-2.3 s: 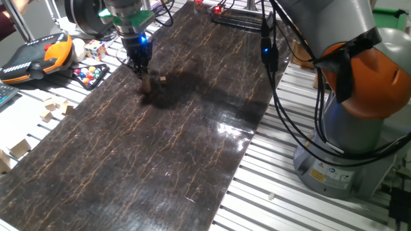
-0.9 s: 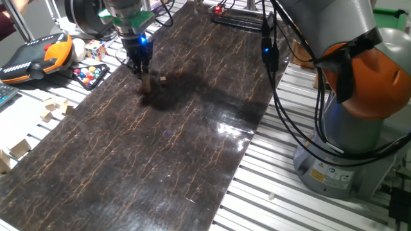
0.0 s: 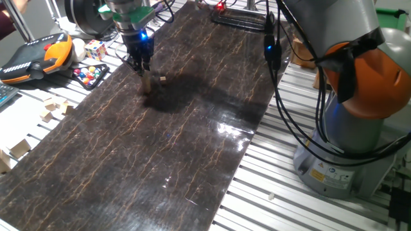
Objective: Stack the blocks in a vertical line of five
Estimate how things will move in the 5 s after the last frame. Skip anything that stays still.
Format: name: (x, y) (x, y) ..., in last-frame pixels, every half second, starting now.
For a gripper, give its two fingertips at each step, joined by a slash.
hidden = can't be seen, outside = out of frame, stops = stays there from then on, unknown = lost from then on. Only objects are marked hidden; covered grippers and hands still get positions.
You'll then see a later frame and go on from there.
gripper: (142, 74)/(146, 69) (146, 72)/(151, 68) (152, 72)/(155, 67) (154, 73)/(156, 68) (155, 74)/(157, 69) (157, 77)/(159, 69) (157, 79)/(159, 71) (158, 81)/(160, 73) (159, 83)/(160, 75) stops

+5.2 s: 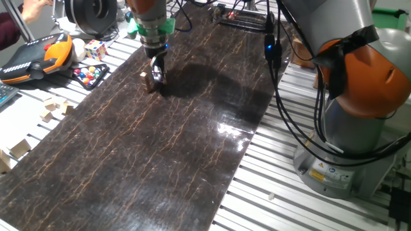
small wooden cube: (163, 80) (163, 79) (163, 76) (162, 73) (157, 70) (152, 67) (146, 67) (144, 69) stops
gripper: (160, 83)/(160, 79) (160, 82)/(160, 78) (159, 77)/(160, 74) (158, 75)/(160, 71) (155, 70)/(157, 67) (148, 67)/(151, 63) (142, 67)/(145, 64) (138, 69)/(141, 65) stops

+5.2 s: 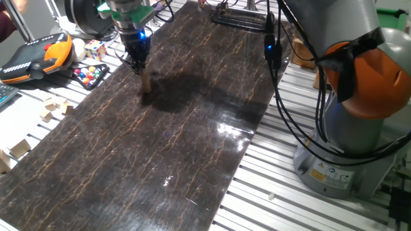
gripper: (138, 72)/(141, 69) (139, 72)/(142, 69) (139, 72)/(142, 69) (139, 72)/(142, 69) (139, 72)/(143, 68) (138, 72)/(143, 68) (137, 71)/(144, 65) (138, 68)/(144, 63) (142, 66)/(142, 66) (143, 69)/(143, 69) (147, 69)/(147, 69)

